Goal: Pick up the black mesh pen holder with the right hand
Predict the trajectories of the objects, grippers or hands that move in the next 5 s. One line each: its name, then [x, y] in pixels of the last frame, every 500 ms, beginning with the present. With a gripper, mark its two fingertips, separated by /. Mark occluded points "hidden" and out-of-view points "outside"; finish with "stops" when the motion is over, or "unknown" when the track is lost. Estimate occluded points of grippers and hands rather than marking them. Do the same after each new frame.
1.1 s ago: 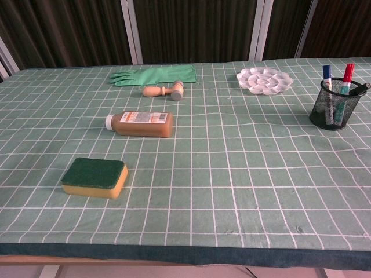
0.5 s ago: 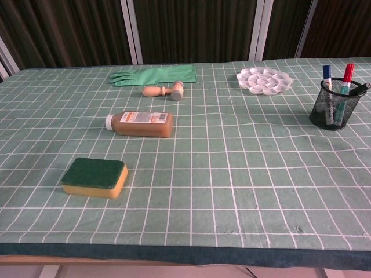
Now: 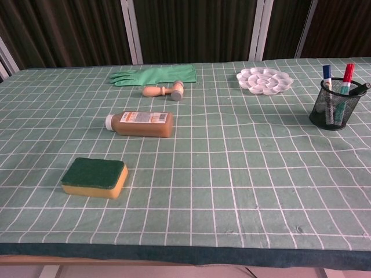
white marker with black cap: [344, 101] [344, 101] [344, 101] [344, 101] [344, 101] [344, 101] [345, 100] [346, 97] [350, 75] [340, 61] [317, 87]
black robot gripper: outside outside [363, 75]/[366, 87] [360, 80]/[362, 91] [356, 85]/[358, 94] [360, 85]/[360, 92] [361, 85]/[361, 90] [364, 80]/[363, 84] [368, 76]/[368, 80] outside [329, 67]/[333, 71]

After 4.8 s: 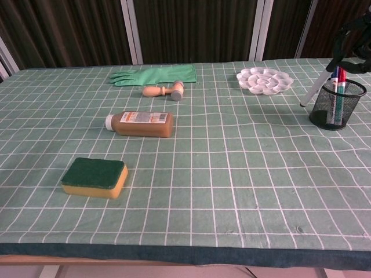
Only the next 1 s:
white marker with black cap: [319, 83] [314, 94] [294, 120]
black robot gripper: [336, 61]/[339, 64] [320, 76]/[323, 80] [307, 61]/[315, 89]

